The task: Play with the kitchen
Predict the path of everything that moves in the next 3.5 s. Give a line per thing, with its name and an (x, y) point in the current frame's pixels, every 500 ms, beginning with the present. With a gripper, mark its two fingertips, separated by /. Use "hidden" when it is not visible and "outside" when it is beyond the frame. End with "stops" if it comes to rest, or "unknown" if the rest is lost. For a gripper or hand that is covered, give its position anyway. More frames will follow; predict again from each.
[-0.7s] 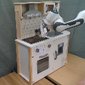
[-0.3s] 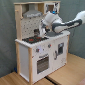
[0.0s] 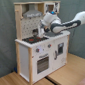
small steel pot: (36, 33) (34, 33) (32, 33) (30, 33) (29, 33) (31, 34) (33, 35) (34, 36)
gripper: (37, 35)/(37, 35) (35, 35)/(35, 35) (33, 35)/(33, 35) (31, 35)/(31, 35) (30, 35)/(30, 35) (31, 35)/(31, 35) (34, 35)/(34, 35) (35, 37)/(35, 37)

